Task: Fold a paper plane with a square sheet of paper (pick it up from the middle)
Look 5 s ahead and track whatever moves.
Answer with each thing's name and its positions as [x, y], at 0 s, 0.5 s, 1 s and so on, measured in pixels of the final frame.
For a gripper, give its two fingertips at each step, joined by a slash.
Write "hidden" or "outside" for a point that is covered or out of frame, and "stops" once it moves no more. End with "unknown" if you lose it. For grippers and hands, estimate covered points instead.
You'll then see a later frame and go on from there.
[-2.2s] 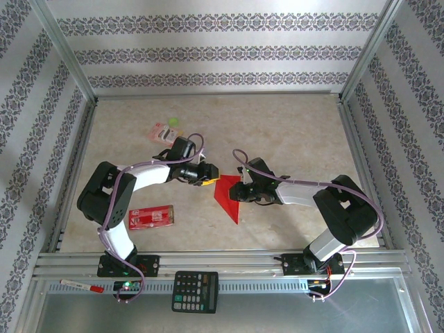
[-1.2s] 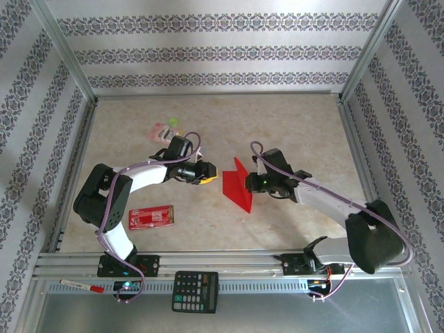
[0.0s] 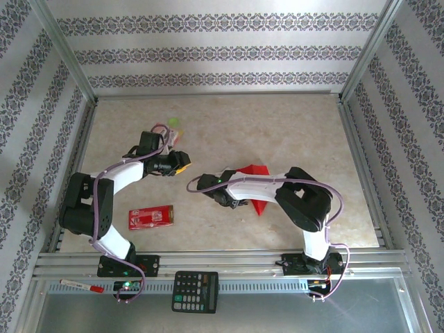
red folded paper sheet: [255, 185] [245, 188] [245, 188] [240, 189] [233, 189] [231, 189] [231, 188] [230, 187] [233, 184] [241, 176] [243, 174]
robot's left gripper: [186, 167]/[191, 163] [188, 172]/[193, 168] [221, 183]/[226, 181] [230, 185]/[233, 183] [228, 186]/[231, 185] [229, 174]/[232, 173] [229, 193]/[233, 193] [226, 198]/[230, 198] [216, 188]/[220, 187] [228, 176]/[229, 175] [224, 176]/[227, 176]
robot's right gripper: [245, 191]/[246, 191] [228, 191]/[236, 187] [249, 195]/[251, 195] [241, 198]/[241, 198] [234, 197]/[235, 197] [246, 183]/[252, 185] [255, 180]/[262, 182] [254, 180]/[262, 182] [250, 184]/[257, 186] [246, 193]/[253, 194] [258, 183]/[266, 185]

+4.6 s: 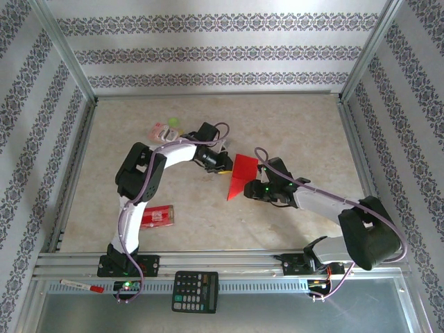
red folded paper sheet: [243, 175] [243, 174] [241, 175] [233, 185] [227, 192] [230, 190] stops
robot's left gripper: [230, 172]/[232, 171] [230, 181]/[232, 180] [235, 189]/[235, 189] [220, 207]/[220, 207] [219, 207]/[219, 207] [219, 206]/[220, 206] [219, 195]/[222, 195] [221, 200]/[223, 200] [221, 200]/[223, 199] [220, 198]/[224, 198] [226, 196]/[235, 202]
robot's right gripper: [246, 192]/[253, 193] [260, 179]/[268, 182] [259, 177]/[267, 179] [247, 183]/[255, 186] [238, 187]/[245, 190] [237, 185]/[238, 185] [243, 183]/[243, 183] [237, 179]/[240, 181] [239, 190]/[242, 191] [239, 188]/[240, 188] [239, 188]/[240, 188]

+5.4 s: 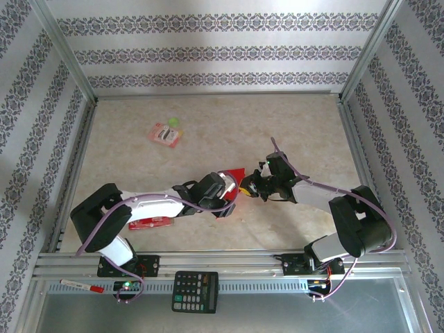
red folded paper sheet: [230, 189] [231, 189] [233, 190] [236, 190] [237, 191] [242, 196] [244, 197] stops
robot's left gripper: [222, 198]/[232, 206] [225, 199]/[233, 207] [225, 197]/[232, 204] [226, 198]/[231, 203] [228, 199]/[229, 200] [235, 206]/[235, 206] [239, 210]/[239, 210] [243, 212]/[243, 212] stops
robot's right gripper: [239, 187]/[239, 188] [239, 188]/[239, 188] [239, 188]/[239, 188] [239, 188]/[240, 189] [240, 187]/[242, 190] [252, 180]/[256, 184] [258, 187]/[262, 189] [262, 190]/[266, 192] [262, 190]/[267, 192] [256, 191]/[261, 192] [252, 193]/[256, 193]

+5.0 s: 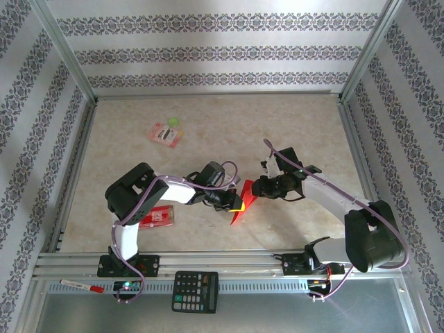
robot's right gripper: [252, 193]/[256, 193] [247, 192]/[250, 193] [256, 191]/[259, 191] [257, 190]/[259, 191] [255, 189]/[257, 189] [255, 188]/[256, 188] [254, 187]/[256, 188] [248, 184]/[251, 184] [241, 192]/[243, 192] stops

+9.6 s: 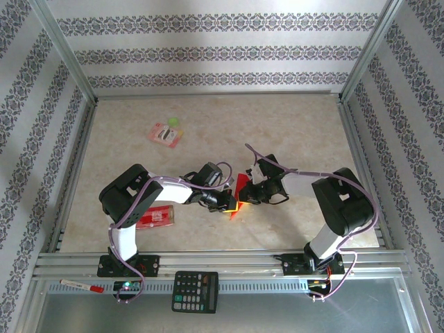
robot's left gripper: [236, 210]/[237, 210] [236, 210]/[236, 210] [236, 210]/[236, 210] [236, 210]/[236, 210] [236, 208]/[239, 207] [248, 197]/[248, 197] [240, 207]/[240, 207] [236, 213]/[237, 213] [233, 218]/[233, 218] [227, 231]/[227, 231] [209, 198]/[214, 197]
robot's right gripper: [239, 200]/[240, 200] [249, 188]/[250, 189] [240, 191]/[241, 192] [246, 186]/[247, 187] [248, 184]/[249, 185] [248, 184]/[249, 185] [248, 184]/[249, 185] [248, 184]/[249, 185] [248, 184]/[249, 185] [248, 184]/[248, 184] [231, 180]/[235, 180]

